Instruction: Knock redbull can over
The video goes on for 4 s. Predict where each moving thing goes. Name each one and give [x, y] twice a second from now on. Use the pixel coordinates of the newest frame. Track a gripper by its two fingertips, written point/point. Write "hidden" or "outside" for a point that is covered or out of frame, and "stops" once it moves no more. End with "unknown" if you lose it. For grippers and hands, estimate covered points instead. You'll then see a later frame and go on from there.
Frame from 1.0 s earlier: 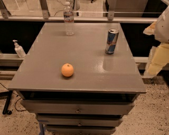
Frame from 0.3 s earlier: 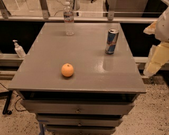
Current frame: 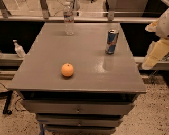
blue and silver Red Bull can: [112, 42] [112, 42] [112, 42] [112, 42] [111, 41] [106, 43] [98, 48] [87, 53] [86, 57]
robot gripper: [143, 67]/[146, 29] [135, 59]/[143, 28] [125, 58]/[133, 32] [114, 58]/[122, 34] [106, 56]/[113, 35] [104, 57]/[109, 35] [104, 57]/[108, 35] [106, 57]/[109, 34] [112, 53]/[114, 29]

